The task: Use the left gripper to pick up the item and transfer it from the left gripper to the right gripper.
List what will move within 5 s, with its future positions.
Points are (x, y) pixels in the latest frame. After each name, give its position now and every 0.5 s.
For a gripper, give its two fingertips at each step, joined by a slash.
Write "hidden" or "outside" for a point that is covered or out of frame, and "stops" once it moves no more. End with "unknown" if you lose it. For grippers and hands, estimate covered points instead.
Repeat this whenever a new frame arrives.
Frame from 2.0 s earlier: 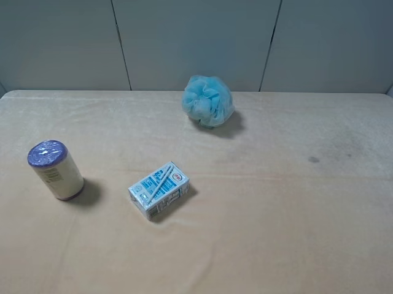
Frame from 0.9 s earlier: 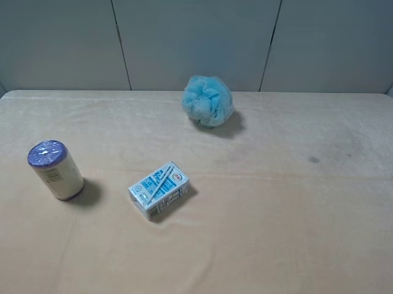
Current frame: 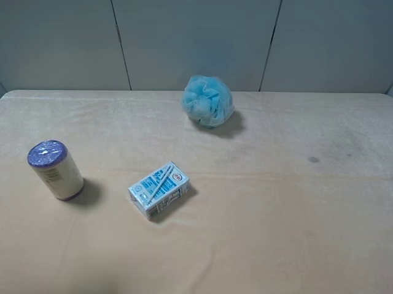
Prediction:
white roll with purple ends: (56, 171) (56, 171) (56, 171) (56, 171) (56, 171) (59, 146) (125, 133) (190, 121) (220, 118) stops
left gripper: outside outside outside (21, 168)/(77, 172) (33, 170)/(70, 172) (36, 143)/(74, 144) (100, 132)/(139, 128) (162, 121)/(202, 112) (186, 119)/(228, 103) stops
right gripper: outside outside outside outside outside outside outside outside (362, 178)/(392, 119) (288, 146)/(323, 91) (218, 145)/(254, 94)

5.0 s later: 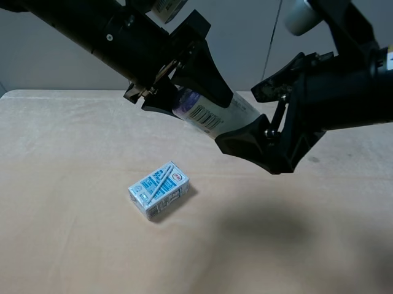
white roll with purple ends: (220, 120) (220, 120) (221, 119) (221, 116) (221, 113) (221, 111) (221, 111) (221, 111) (221, 111) (221, 111) (238, 113)
left gripper: (185, 119)/(228, 105) (185, 119)/(229, 105) (187, 119)/(230, 104) (188, 119)/(232, 101) (188, 122)/(238, 96) (144, 101)/(197, 74) (71, 63)/(121, 39) outside outside outside outside
right gripper: (218, 145)/(254, 94) (207, 147)/(237, 98) (205, 151)/(237, 100) (208, 147)/(234, 103) (210, 146)/(234, 104) (211, 146)/(234, 105) (211, 146)/(234, 105) (211, 146)/(234, 105) (211, 146)/(234, 105) (210, 146)/(234, 105) (225, 144)/(249, 109)

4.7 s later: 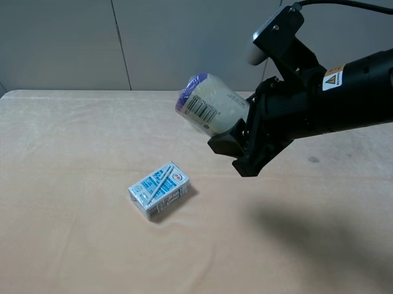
white roll with purple ends: (222, 110) (250, 115) (279, 120) (294, 130) (289, 146) (286, 156) stops
right gripper: (210, 146)/(234, 105) (237, 143)/(262, 112) (263, 141)/(289, 120) (277, 146)/(303, 131) (273, 159)/(298, 146) (268, 166)/(300, 152) (269, 157)/(305, 141) (294, 136)/(341, 125) outside outside outside

